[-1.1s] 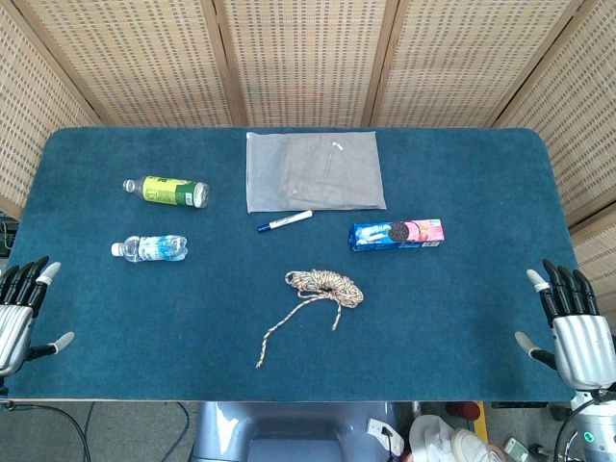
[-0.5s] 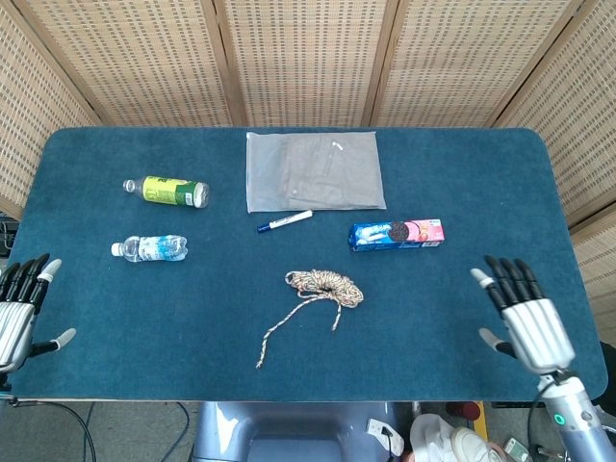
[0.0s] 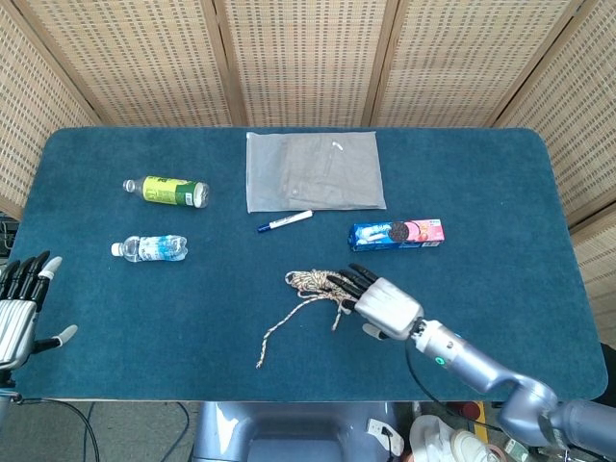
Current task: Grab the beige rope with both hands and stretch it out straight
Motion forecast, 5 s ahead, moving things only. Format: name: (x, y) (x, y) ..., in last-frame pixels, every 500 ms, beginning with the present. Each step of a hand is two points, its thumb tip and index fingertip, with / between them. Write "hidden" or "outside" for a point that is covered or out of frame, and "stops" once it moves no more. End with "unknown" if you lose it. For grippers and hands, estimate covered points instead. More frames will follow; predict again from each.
left robot hand: (76, 327)/(61, 258) (75, 324)/(59, 255) (76, 323)/(60, 254) (77, 324)/(61, 254) (78, 324)/(64, 255) (114, 315)/(124, 256) (165, 314)/(188, 283) (215, 321)/(236, 306) (245, 338)/(265, 329) (257, 349)/(275, 342) (262, 346)/(278, 340)
right robot hand: (364, 327)/(342, 303) (341, 326)/(322, 311) (336, 326)/(321, 315) (334, 326)/(322, 317) (333, 326)/(322, 317) (338, 322)/(329, 316) (348, 313)/(340, 308) (351, 312)/(344, 304) (358, 307)/(352, 298) stops

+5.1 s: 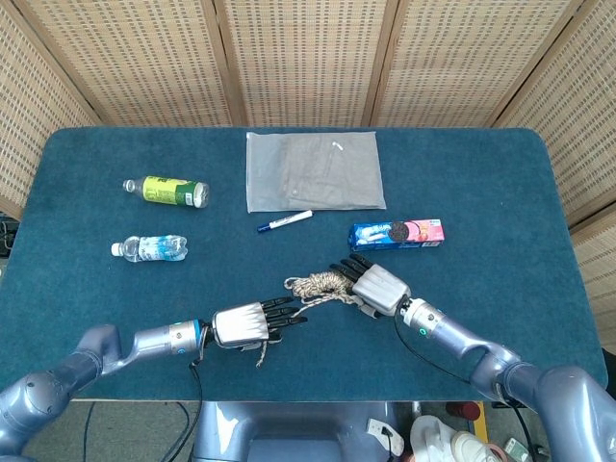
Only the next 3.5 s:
beige coiled rope: (320, 294) (320, 295) (320, 295) (321, 295) (321, 292) (314, 283) (307, 272) (307, 273)
left robot hand: (263, 345)/(278, 340) (268, 347)/(282, 344) (270, 348)/(281, 346) (270, 343)/(278, 340) (250, 324)/(259, 319) (198, 293)/(206, 286) (154, 274)/(161, 267) (144, 283)/(155, 249)
right robot hand: (360, 308)/(354, 298) (361, 308)/(355, 299) (361, 308)/(355, 299) (362, 308)/(357, 299) (374, 304)/(367, 295) (400, 293)/(391, 284) (438, 285)/(428, 275) (449, 295)/(422, 257)

